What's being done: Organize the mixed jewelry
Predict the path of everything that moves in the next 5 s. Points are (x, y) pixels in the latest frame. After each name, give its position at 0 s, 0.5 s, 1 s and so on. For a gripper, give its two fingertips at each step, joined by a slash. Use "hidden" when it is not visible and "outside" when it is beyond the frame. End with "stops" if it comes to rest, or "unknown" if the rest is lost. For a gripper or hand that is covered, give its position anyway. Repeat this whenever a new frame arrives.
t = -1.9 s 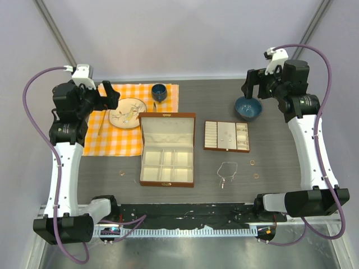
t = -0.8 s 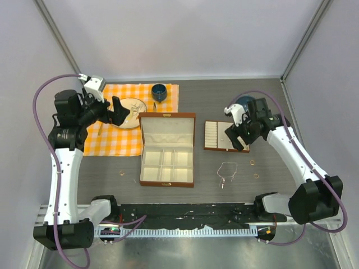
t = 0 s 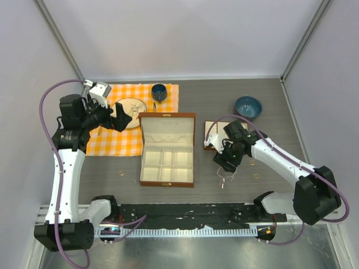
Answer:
silver chain necklace: (227, 173) (227, 173) (227, 173) (226, 173) (222, 171) (216, 166) (213, 158) (212, 150) (210, 141) (208, 135) (206, 135)
robot's left gripper: (114, 110)/(132, 117) (114, 111)/(132, 118) (113, 111)/(131, 117) (113, 113)/(131, 119) (113, 113)/(131, 120) (124, 117)/(139, 128) (141, 120)/(154, 133) (162, 124)/(173, 137) (183, 122)/(193, 135) (193, 124)/(202, 138) (195, 119)/(207, 132)
robot's right gripper: (226, 170)/(231, 159) (222, 178)/(225, 169) (220, 179)/(222, 170) (219, 178)/(221, 173) (220, 177)/(220, 177) (214, 162)/(214, 162) (214, 155)/(214, 155) (211, 141)/(211, 141) (208, 131)/(208, 131) (207, 126)/(207, 126) (207, 126)/(207, 126)

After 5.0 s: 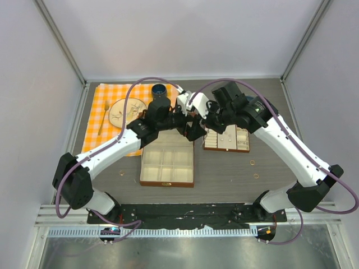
silver chain necklace: (205, 136) (206, 134) (209, 134) (209, 133) (209, 134) (210, 133) (210, 134) (211, 135) stops
robot's left gripper: (195, 119)/(207, 132) (193, 119)/(206, 130) (194, 119)/(207, 129) (193, 121)/(208, 130) (192, 121)/(207, 130) (199, 123)/(212, 132) (198, 124)/(212, 133) (198, 123)/(211, 132) (198, 124)/(211, 133) (203, 124)/(214, 132) (209, 130)/(216, 136)

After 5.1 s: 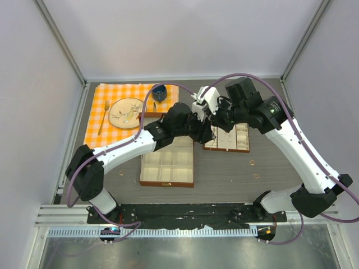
silver chain necklace: (214, 135) (214, 134) (214, 133) (214, 135) (213, 134) (211, 132) (203, 131) (196, 130) (188, 129) (180, 129) (175, 130)
robot's left gripper: (210, 132)/(216, 137) (211, 134)/(215, 138) (212, 136)/(214, 137) (213, 137)/(213, 137) (212, 134)/(212, 134) (205, 130)/(205, 130) (197, 127)/(197, 127) (186, 127)/(186, 127) (175, 127)/(176, 127) (169, 124)/(169, 125) (162, 124)/(162, 124)
robot's right gripper: (213, 124)/(213, 124) (215, 123)/(215, 123) (215, 123)/(215, 123) (216, 125)/(216, 125) (218, 124)/(218, 124) (217, 124)/(217, 124) (210, 124)/(210, 124) (201, 125)/(201, 125) (194, 126)/(194, 126) (190, 125)/(190, 125) (185, 125)/(185, 125)

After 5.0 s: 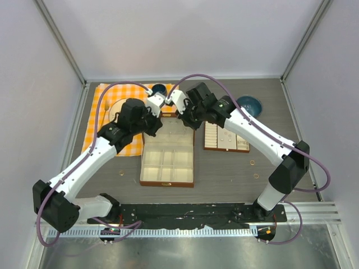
silver chain necklace: (176, 130) (172, 132) (166, 133) (161, 135) (169, 132) (176, 134) (172, 133) (169, 131) (171, 132) (176, 132) (176, 132)
robot's left gripper: (162, 124)/(162, 124) (158, 124)/(158, 124) (156, 124)/(156, 124) (162, 123)/(163, 123) (168, 119)/(168, 119) (170, 121)/(170, 121) (171, 120)/(171, 121) (172, 119)/(172, 119) stops
robot's right gripper: (185, 125)/(185, 125) (183, 124)/(183, 124) (183, 125)/(183, 125) (179, 128)/(182, 123) (173, 131)/(174, 126) (172, 127)/(173, 123) (171, 126)/(172, 123) (172, 126)/(173, 124) (172, 126)/(173, 124) (175, 128)/(176, 126) (175, 128)/(175, 126)

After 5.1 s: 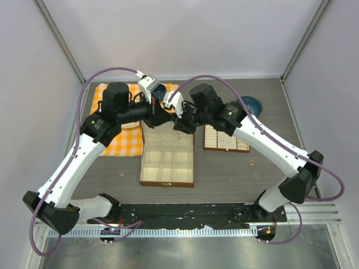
robot's left gripper: (173, 117)/(173, 117) (174, 115)/(174, 116) (174, 115)/(174, 115) (174, 115)/(174, 115) (174, 114)/(174, 115) (174, 115)/(174, 115) (174, 115)/(174, 115) (171, 115)/(171, 115) (166, 120)/(166, 120) (161, 123)/(162, 123) (160, 121)/(160, 121)
robot's right gripper: (174, 128)/(175, 126) (173, 127)/(173, 124) (173, 127)/(173, 125) (173, 127)/(173, 126) (173, 127)/(174, 126) (173, 128)/(174, 127) (174, 128)/(174, 127) (176, 126)/(176, 125) (181, 123)/(181, 123) (179, 128)/(179, 128) (179, 126)/(179, 126)

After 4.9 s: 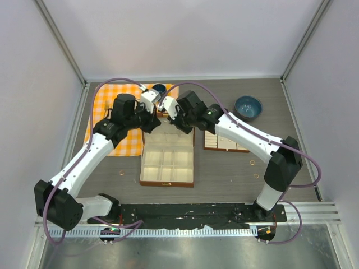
silver chain necklace: (171, 132) (172, 132) (173, 131) (173, 131) (174, 131) (175, 132) (175, 133) (176, 135) stops
robot's left gripper: (160, 122)/(160, 122) (160, 121)/(160, 121) (161, 121)/(161, 121) (161, 122)/(161, 122) (161, 121)/(161, 121) (161, 122)/(161, 122) (162, 123)/(163, 123) (163, 124)/(166, 126) (157, 126)/(164, 131) (151, 130)/(159, 135) (149, 130)/(157, 135)
robot's right gripper: (179, 127)/(179, 126) (180, 123)/(180, 123) (181, 122)/(181, 122) (181, 123)/(182, 122) (183, 123)/(184, 121) (183, 123)/(184, 122) (182, 127)/(183, 125) (183, 131)/(185, 128) (179, 139)/(182, 134) (172, 144)/(176, 137) (172, 141)/(176, 134)

